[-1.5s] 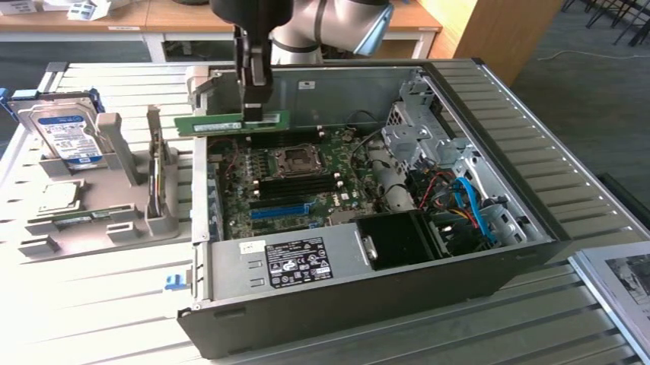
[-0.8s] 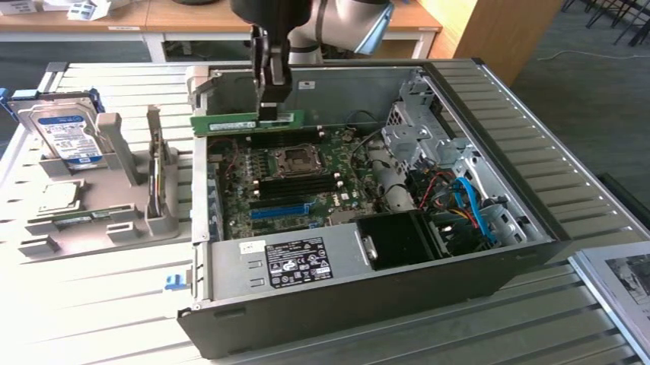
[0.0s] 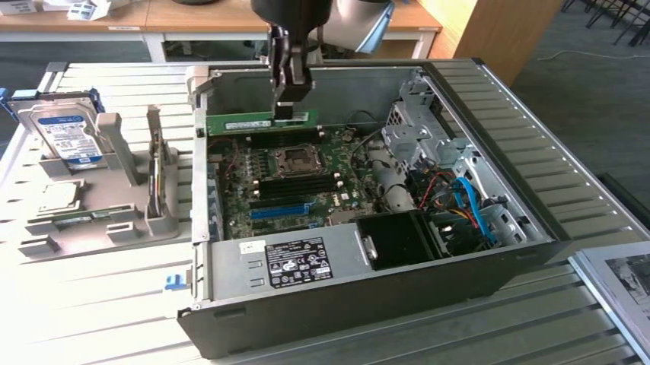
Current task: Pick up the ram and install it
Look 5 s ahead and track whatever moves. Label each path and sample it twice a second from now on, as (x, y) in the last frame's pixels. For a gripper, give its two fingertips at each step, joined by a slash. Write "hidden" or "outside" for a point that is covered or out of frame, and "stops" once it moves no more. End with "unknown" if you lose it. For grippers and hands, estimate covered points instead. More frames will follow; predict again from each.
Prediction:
green RAM stick: (262, 122) (272, 121) (282, 121) (291, 121) (300, 121) (300, 121) (300, 120) (300, 118) (298, 116) stops
robot gripper: (283, 120)/(283, 116) (293, 119)/(293, 115) (302, 119)/(302, 115) (311, 118)/(311, 114) (320, 118)/(320, 114) (321, 118)/(321, 114) (321, 117)/(321, 113) (320, 115)/(320, 111) (320, 112)/(319, 108) stops

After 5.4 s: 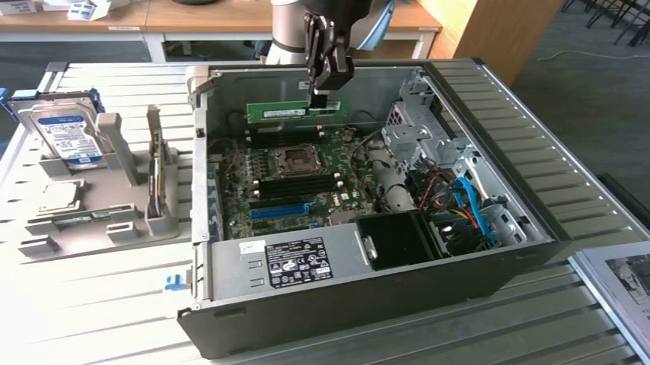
green RAM stick: (297, 112) (297, 112) (297, 112) (298, 114) (298, 118) (297, 122) (297, 125) (297, 127) stops
robot gripper: (318, 107)/(318, 103) (318, 107)/(318, 103) (318, 109)/(318, 105) (318, 111)/(318, 107) (317, 115)/(317, 111) (317, 119)/(317, 115) (316, 122)/(316, 118) (316, 124)/(316, 120) stops

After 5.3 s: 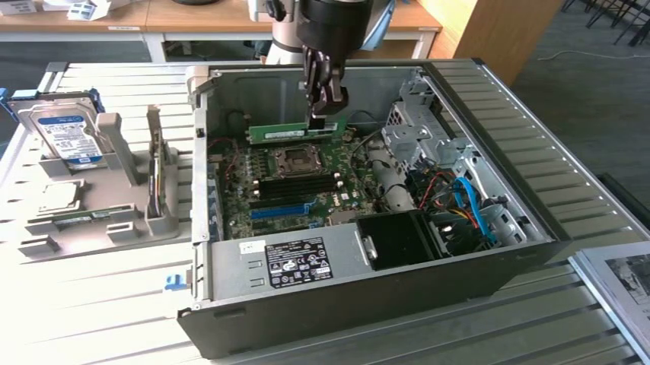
green RAM stick: (297, 133) (297, 136) (298, 139) (298, 142) (299, 145) (299, 148) (299, 152) (300, 155) (300, 158) (301, 161) (302, 164)
robot gripper: (316, 129)/(316, 125) (316, 132)/(316, 128) (316, 136)/(316, 131) (317, 139)/(317, 135) (317, 142)/(317, 138) (317, 145)/(317, 141) (318, 148)/(317, 144) (318, 151)/(317, 147) (319, 154)/(318, 150) (319, 157)/(318, 153) (319, 160)/(318, 156)

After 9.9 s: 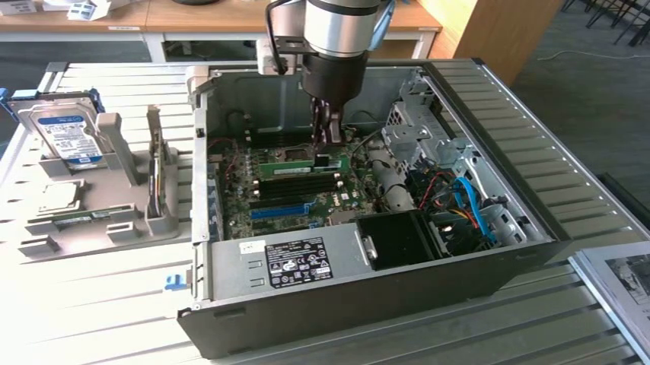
robot gripper: (322, 166)/(321, 162) (322, 166)/(321, 162) (322, 166)/(321, 162) (321, 165)/(321, 161) (320, 163)/(320, 159) (320, 161)/(320, 157) (319, 159)/(319, 155) (318, 157)/(318, 153) stops

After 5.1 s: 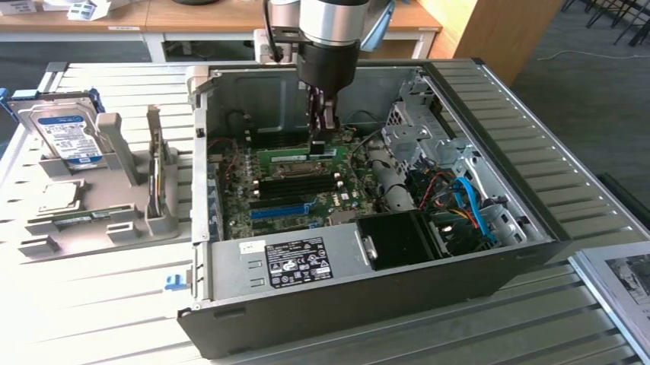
green RAM stick: (302, 157) (302, 159) (301, 161) (301, 162) (301, 164) (301, 166) (301, 167) stops
robot gripper: (317, 154)/(317, 150) (317, 156)/(316, 152) (316, 158)/(316, 154) (316, 160)/(316, 156) (316, 162)/(316, 157) (316, 163)/(315, 159) (316, 164)/(315, 160) (316, 166)/(315, 162) stops

